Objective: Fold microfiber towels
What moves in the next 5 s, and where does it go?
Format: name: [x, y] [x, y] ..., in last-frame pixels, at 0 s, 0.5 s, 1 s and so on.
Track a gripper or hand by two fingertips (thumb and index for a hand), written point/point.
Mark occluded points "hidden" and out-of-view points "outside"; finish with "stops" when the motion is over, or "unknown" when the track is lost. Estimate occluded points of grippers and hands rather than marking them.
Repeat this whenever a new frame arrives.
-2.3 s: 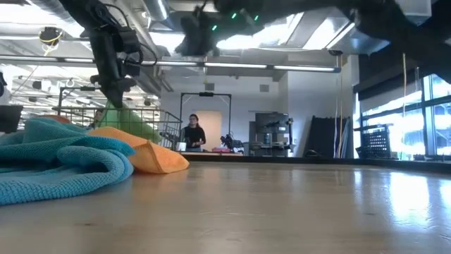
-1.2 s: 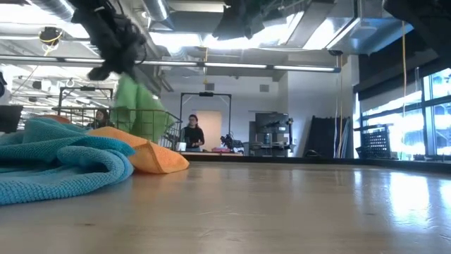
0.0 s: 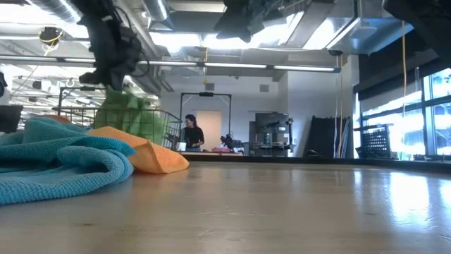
green microfiber towel: [130, 123] [118, 133] [117, 135] [121, 134] [125, 132] [128, 134] [131, 140] [131, 141] [131, 141] [131, 141] [131, 136]
robot's left gripper: [119, 100]/[119, 100] [114, 124]/[114, 124] [107, 125]/[109, 125] [135, 108]/[135, 108] [123, 109]/[123, 109] [116, 116]/[118, 116] [123, 111]/[127, 110] [111, 121]/[116, 122] [107, 137]/[114, 139] [108, 138]/[114, 140] [106, 138]/[110, 139]
robot's right gripper: [215, 30]/[217, 38] [212, 27]/[214, 36] [211, 26]/[213, 34] [213, 28]/[215, 36] [211, 29]/[213, 36] [210, 28]/[213, 36] [210, 28]/[213, 36] [208, 27]/[210, 35] [211, 24]/[211, 34] [212, 25]/[213, 34] [209, 23]/[209, 31]

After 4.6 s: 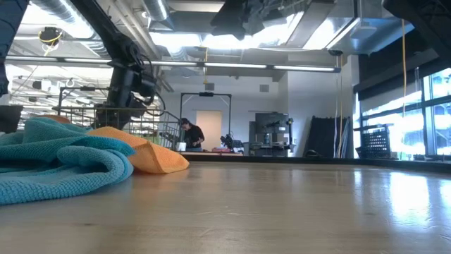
green microfiber towel: [131, 141] [131, 135] [130, 128] [132, 120] [136, 111] [139, 104] [139, 112] [135, 123] [136, 125] [137, 125] [142, 125]
black cylinder: hidden hidden hidden hidden hidden hidden hidden [154, 28] [62, 32] [157, 20] [209, 26]
robot's left gripper: [108, 138]/[114, 140] [105, 138]/[108, 139] [114, 116]/[114, 116] [123, 91]/[123, 91] [129, 80]/[129, 80] [133, 73]/[133, 73] [132, 82]/[132, 82] [116, 109]/[116, 109] [120, 107]/[120, 107] [119, 111]/[119, 111] [129, 110]/[129, 110]
robot's right gripper: [212, 25]/[212, 34] [209, 23]/[210, 31] [194, 43]/[197, 47] [163, 71]/[165, 73] [153, 84]/[161, 91] [154, 92]/[162, 97] [165, 97]/[165, 97] [158, 106]/[158, 106] [159, 101]/[159, 101] [157, 99]/[157, 99] [171, 105]/[171, 105]

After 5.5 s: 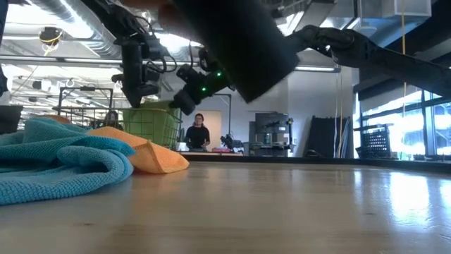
green microfiber towel: [149, 126] [144, 131] hidden hidden [137, 129] [140, 129] [142, 127] [143, 126] [144, 127] [144, 130] hidden
black cylinder: [236, 37] [206, 76] [190, 102] [252, 105] [314, 108] [266, 65] [194, 50] [200, 57] [190, 70] [182, 95] [190, 131]
human hand: [243, 1]/[192, 34] [245, 35]/[168, 88] [240, 4]/[67, 74] [257, 4]/[108, 62] [275, 4]/[149, 51] [254, 2]/[160, 33] [207, 0]/[128, 32] [221, 11]/[153, 54] [226, 29]/[149, 76] [229, 53]/[137, 106] outside
robot's left gripper: [132, 108]/[132, 108] [113, 128]/[113, 128] [106, 121]/[106, 121] [99, 115]/[99, 115] [105, 108]/[105, 108] [110, 114]/[110, 114] [112, 110]/[112, 110] [119, 108]/[119, 108] [116, 114]/[116, 114] [117, 118]/[117, 118] [115, 105]/[115, 105]
robot's right gripper: [172, 105]/[173, 105] [166, 115]/[166, 115] [160, 111]/[160, 111] [157, 100]/[157, 100] [159, 97]/[159, 97] [166, 110]/[166, 110] [165, 105]/[166, 104] [172, 103]/[172, 103] [169, 104]/[169, 103] [167, 112]/[167, 112] [162, 105]/[162, 105]

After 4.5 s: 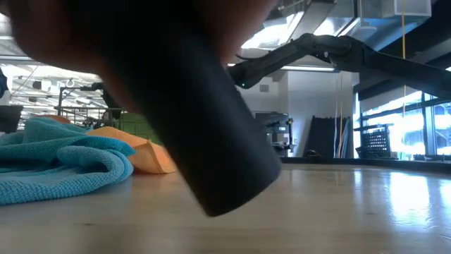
green microfiber towel: [144, 130] hidden hidden [148, 132] [142, 129] [136, 131] [136, 136] [140, 141] stops
black cylinder: [182, 95] [190, 131] [206, 104] [217, 74] hidden hidden hidden hidden hidden hidden hidden
human hand: [229, 53]/[137, 106] outside outside [257, 18]/[166, 81] outside outside outside outside outside outside outside
robot's left gripper: [117, 118]/[117, 118] [115, 105]/[115, 105] [121, 114]/[121, 114] [122, 116]/[122, 116] [119, 105]/[119, 105] [119, 108]/[119, 108] [116, 113]/[122, 113] [135, 86]/[139, 80] [122, 76]/[124, 70] [110, 51]/[118, 45] [110, 30]/[115, 19]
robot's right gripper: [167, 112]/[167, 112] [162, 105]/[162, 105] [172, 113]/[173, 113] [173, 110]/[175, 110] [175, 31]/[178, 38] outside/[196, 8] outside/[199, 4] [210, 23]/[213, 33] [246, 39]/[246, 51] [227, 51]/[228, 61] [190, 29]/[192, 46]

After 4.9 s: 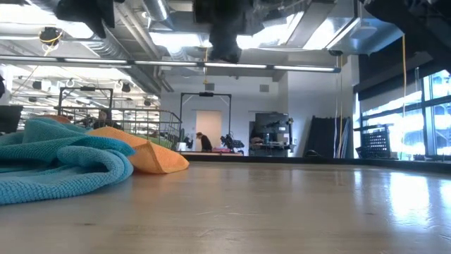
teal microfiber towel: [58, 143] [58, 143] [58, 143] [58, 143] [58, 143] [58, 143] [58, 143] [54, 143] [52, 141] [54, 138] [71, 125]
robot's left gripper: [105, 37]/[112, 27] outside outside outside outside outside stops
robot's right gripper: [208, 42]/[209, 57] [142, 47]/[149, 60] [126, 89]/[136, 101] [118, 84]/[128, 98] [119, 122]/[119, 124] [133, 148]/[128, 146] [131, 154]/[123, 151] [115, 149]/[109, 145] [124, 141]/[122, 140] [134, 128]/[133, 128] [129, 78]/[129, 79]

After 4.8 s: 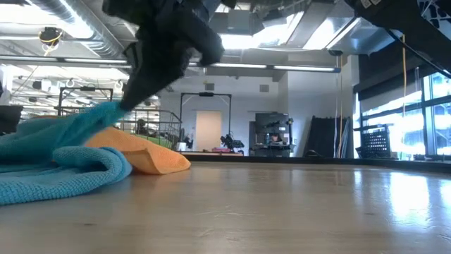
teal microfiber towel: [55, 135] [94, 110] [132, 84] [178, 71] [192, 43] [203, 19] [208, 19] [207, 31] [212, 37] [217, 43] [228, 41]
robot's right gripper: [129, 106]/[128, 106] [139, 6]/[139, 7] outside outside outside outside outside outside outside outside outside

